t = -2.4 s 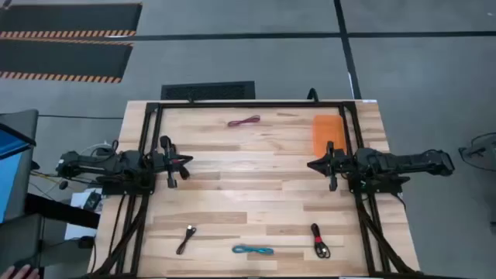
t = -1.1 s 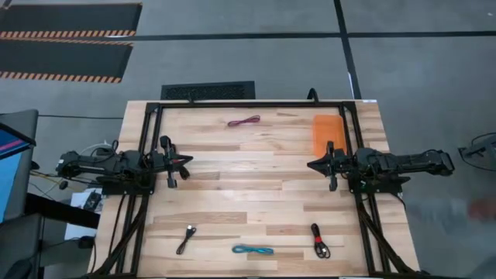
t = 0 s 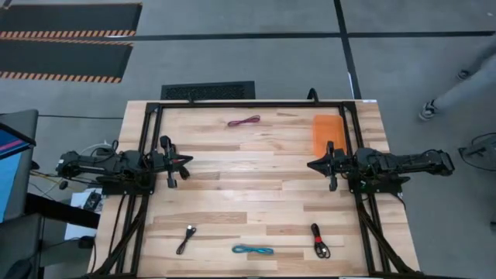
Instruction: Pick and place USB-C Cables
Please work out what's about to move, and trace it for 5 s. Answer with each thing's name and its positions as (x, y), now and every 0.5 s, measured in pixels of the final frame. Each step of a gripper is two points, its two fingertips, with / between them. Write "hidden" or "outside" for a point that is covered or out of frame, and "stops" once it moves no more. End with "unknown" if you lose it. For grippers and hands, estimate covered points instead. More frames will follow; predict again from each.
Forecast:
robot's left gripper: (194, 158)/(194, 158) (194, 158)/(194, 158) (192, 153)/(193, 153) (196, 139)/(196, 140) (227, 126)/(227, 126) (240, 116)/(241, 120) (238, 114)/(240, 120) (233, 113)/(236, 118) (231, 113)/(233, 118) (240, 111)/(241, 116) (240, 116)/(242, 121)
robot's right gripper: (307, 166)/(307, 164) (307, 166)/(307, 164) (312, 158)/(312, 156) (318, 145)/(318, 143) (308, 148)/(308, 146) (297, 150)/(297, 149) (290, 151)/(290, 150) (273, 137)/(276, 133) (277, 132)/(281, 128) stops

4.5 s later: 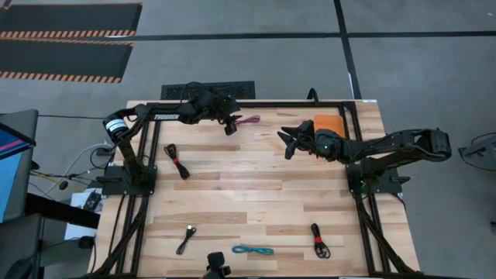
purple coiled cable: (244, 121) (244, 121) (243, 121) (259, 119) (285, 115) (319, 125) (327, 126) (326, 129) (325, 134) (323, 139) (323, 133)
robot's left gripper: (240, 111)/(241, 116) (240, 116)/(242, 121) (240, 121)/(240, 123) (248, 121)/(248, 121) (283, 116)/(283, 116) (315, 129)/(315, 129) (329, 129)/(329, 129) (321, 132)/(321, 132) (323, 132)/(323, 132) (327, 147)/(327, 147) (324, 132)/(324, 132)
robot's right gripper: (277, 132)/(281, 128) (276, 135)/(280, 130) (276, 137)/(280, 132) (276, 135)/(280, 130) (294, 130)/(297, 124) (304, 142)/(306, 134) (314, 148)/(315, 140) stops

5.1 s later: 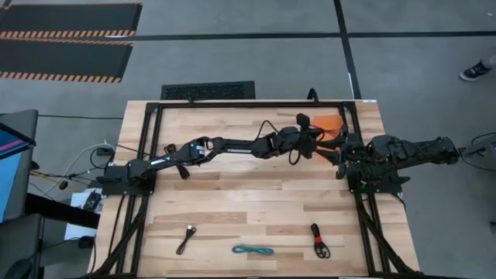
robot's left gripper: (323, 131)/(323, 131) (317, 131)/(317, 131) (321, 132)/(319, 132) (325, 133)/(322, 133) (326, 125)/(322, 128) (317, 124)/(316, 132) (301, 130)/(302, 140) (283, 152)/(283, 157) (286, 163)/(286, 165) (286, 175)/(286, 175) (274, 169)/(274, 169)
robot's right gripper: (314, 150)/(315, 143) (314, 150)/(315, 143) (314, 150)/(315, 144) (314, 150)/(315, 144) (314, 151)/(315, 144) (314, 151)/(315, 144) (314, 151)/(315, 145) (313, 154)/(314, 148) (314, 164)/(314, 158) (315, 168)/(315, 161) (315, 162)/(316, 156)

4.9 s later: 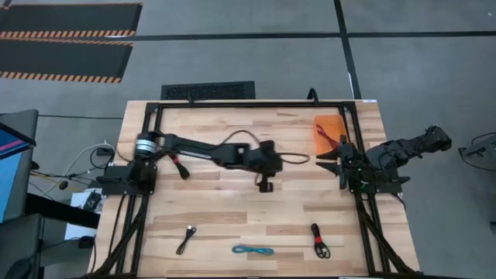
black cable with red strap: (177, 161) (177, 161) (177, 161) (177, 161) (177, 161) (177, 161) (184, 158) (207, 157) (231, 141) (271, 132) (304, 125)
robot's left gripper: (281, 169)/(281, 169) (241, 163)/(241, 163) (204, 164)/(204, 164) (184, 165)/(192, 166) (177, 161)/(190, 161) (172, 167)/(184, 166) (182, 160)/(193, 162) (200, 159)/(203, 162) (224, 147)/(225, 147) (261, 133)/(261, 133) (294, 123)/(294, 123)
robot's right gripper: (315, 164)/(316, 157) (306, 161)/(307, 155) (293, 150)/(296, 144) (296, 130)/(300, 123) (292, 125)/(298, 117) (296, 139)/(301, 131) (302, 148)/(305, 142) (303, 149)/(306, 144) (303, 159)/(305, 153) (306, 169)/(308, 164) (314, 174)/(315, 168)

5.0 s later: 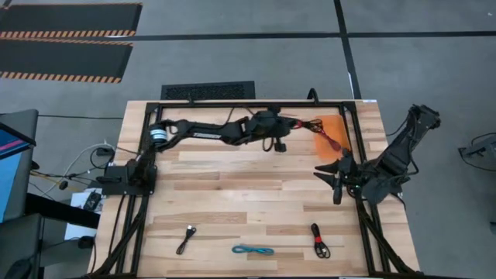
black cable with red strap: (304, 125) (316, 122) (322, 133) (324, 132) (330, 136) stops
robot's left gripper: (294, 123)/(294, 123) (309, 119)/(309, 119) (315, 128)/(315, 129) (317, 130)/(316, 131) (322, 127)/(319, 130) (318, 129)/(317, 134) (317, 154)/(316, 157) (306, 162)/(306, 162) (294, 174)/(294, 174) (274, 170)/(274, 170) (250, 161)/(250, 161)
robot's right gripper: (314, 174)/(315, 168) (315, 176)/(317, 170) (316, 174)/(317, 168) (316, 174)/(317, 168) (316, 174)/(317, 168) (316, 174)/(317, 168) (316, 174)/(317, 168) (316, 176)/(318, 170) (317, 174)/(319, 168) (316, 170)/(318, 164) (305, 165)/(308, 160)

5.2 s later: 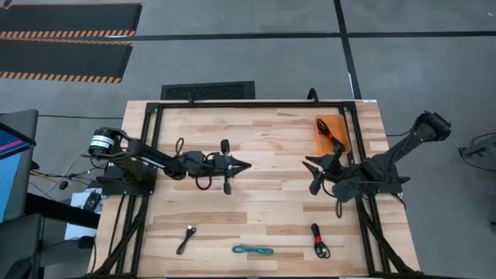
robot's left gripper: (252, 166)/(252, 166) (252, 184)/(252, 184) (239, 201)/(239, 201) (232, 208)/(232, 208) (220, 206)/(220, 207) (221, 220)/(221, 226) (238, 243)/(237, 248) stops
robot's right gripper: (302, 162)/(305, 157) (284, 173)/(287, 168) (276, 198)/(278, 193) (273, 211)/(274, 205) (271, 214)/(273, 208) (262, 206)/(263, 201) stops

